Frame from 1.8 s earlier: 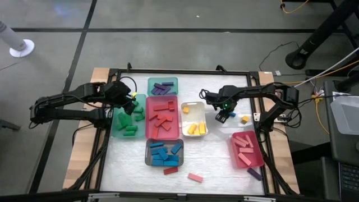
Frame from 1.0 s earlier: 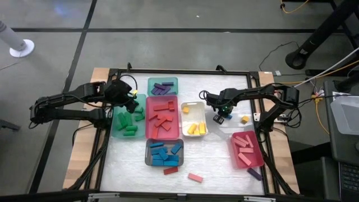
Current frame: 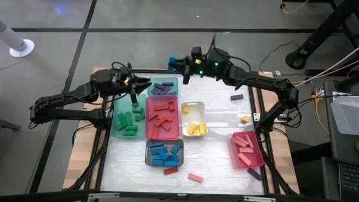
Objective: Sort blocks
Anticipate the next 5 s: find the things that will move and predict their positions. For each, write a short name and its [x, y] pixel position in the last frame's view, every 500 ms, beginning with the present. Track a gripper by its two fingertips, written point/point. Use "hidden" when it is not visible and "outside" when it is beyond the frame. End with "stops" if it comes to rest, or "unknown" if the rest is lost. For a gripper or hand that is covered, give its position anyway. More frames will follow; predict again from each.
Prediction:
blue block: [172, 64] [169, 69] [166, 74] [164, 80] [164, 86] [164, 86] [163, 87] [155, 118] [160, 136] [164, 153] [164, 153]
robot's left gripper: [151, 81]/[152, 84] [158, 75]/[159, 78] [166, 78]/[166, 81] [166, 84]/[166, 88] [167, 92]/[165, 97] [167, 90]/[167, 93] [166, 92]/[166, 93] [155, 120]/[154, 121] [157, 152]/[156, 154] [160, 156]/[160, 159] [162, 154]/[163, 159]
robot's right gripper: [170, 63]/[171, 62] [163, 69]/[164, 67] [162, 72]/[163, 70] [162, 79]/[162, 77] [162, 85]/[162, 83] [162, 85]/[162, 83] [162, 86]/[162, 82] [193, 83]/[195, 77] [226, 89]/[229, 82] [241, 97]/[243, 91] [240, 100]/[240, 94]

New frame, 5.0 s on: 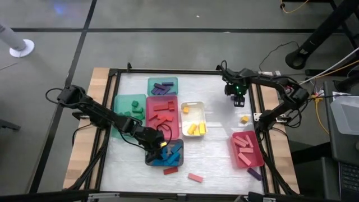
purple block: [237, 97] [236, 98] hidden hidden [188, 75] [177, 79] [170, 86] stops
robot's left gripper: [162, 154]/[163, 159] [162, 154]/[163, 159] [164, 155]/[164, 160] [168, 153]/[168, 157] [168, 152]/[168, 156] [161, 153]/[161, 158] [160, 156]/[160, 161] [162, 172]/[161, 177] [167, 193]/[167, 196] [168, 180]/[168, 180] [170, 174]/[170, 174]
robot's right gripper: [240, 100]/[240, 94] [237, 101]/[237, 95] [236, 101]/[237, 98] [222, 98]/[223, 96] [189, 79]/[189, 76] [170, 81]/[171, 77] [170, 81]/[172, 75] [179, 75]/[181, 68] [185, 82]/[187, 76] stops

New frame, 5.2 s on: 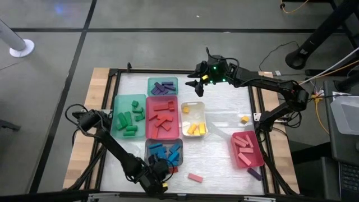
red block: [171, 171] [171, 171] [171, 171] [171, 171] [171, 171] [170, 171] [169, 173] [167, 175] [166, 176] [166, 176] [161, 177]
robot's left gripper: [170, 173]/[170, 173] [169, 179]/[169, 179] [169, 173]/[169, 173] [168, 178]/[168, 178] [169, 183]/[169, 183] [165, 174]/[165, 174] [168, 174]/[168, 174] [162, 178]/[162, 178] [159, 181]/[159, 181] [164, 173]/[164, 173] [159, 176]/[159, 176]

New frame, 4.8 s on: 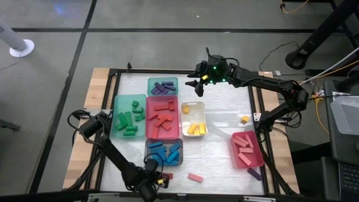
red block: [165, 176] [154, 178] [142, 176] [141, 176] [141, 176] [141, 176] [142, 176] [148, 155] [155, 129] hidden hidden
robot's left gripper: [162, 176]/[162, 176] [150, 179]/[150, 179] [134, 168]/[134, 168] [136, 172]/[138, 176] [139, 171]/[140, 178] [138, 170]/[139, 177] [139, 175]/[139, 178] [144, 178]/[144, 182] [154, 122]/[155, 126] [155, 106]/[157, 112] [155, 104]/[157, 111]
robot's right gripper: [186, 83]/[188, 77] [186, 83]/[188, 77] [186, 84]/[187, 77] [185, 85]/[187, 79] [185, 87]/[187, 81] [185, 92]/[186, 87] [188, 122]/[186, 117] [198, 145]/[196, 138] [197, 157]/[199, 149] [195, 177]/[198, 170] [196, 179]/[198, 171]

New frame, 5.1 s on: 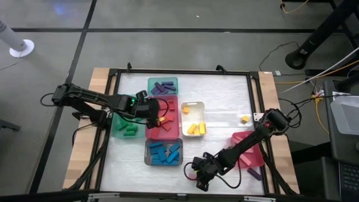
pink block: [195, 178] [197, 178] [196, 177] [193, 169] [213, 155] [241, 156] [244, 159] stops
robot's right gripper: [196, 179]/[198, 171] [199, 183]/[201, 175] [198, 179]/[200, 172] [196, 173]/[197, 171] [217, 157]/[217, 155] [245, 143]/[245, 141] [253, 143]/[255, 138] [245, 134]/[247, 128] [245, 122]/[247, 117] stops

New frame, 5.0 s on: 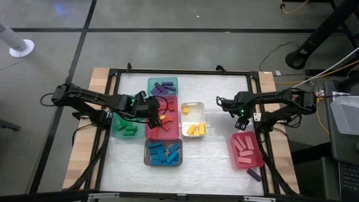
yellow block: hidden hidden hidden hidden hidden [238, 122] [239, 122] [226, 123] [216, 123] [207, 122] [199, 122]
robot's left gripper: [156, 105]/[159, 111] [156, 105]/[159, 111] [155, 105]/[159, 111] [156, 105]/[159, 111] [156, 105]/[159, 111] [156, 105]/[159, 111] [156, 105]/[159, 111] [156, 105]/[159, 111] [155, 105]/[159, 111] [154, 104]/[157, 110] [140, 117]/[142, 123]
robot's right gripper: [247, 123]/[249, 118] [245, 121]/[247, 116] [240, 127]/[243, 123] [237, 122]/[240, 117] [236, 121]/[240, 118] [235, 121]/[242, 116] [236, 124]/[242, 119] [225, 126]/[228, 124] [197, 111]/[199, 110] [189, 102]/[193, 100] [195, 121]/[197, 119]

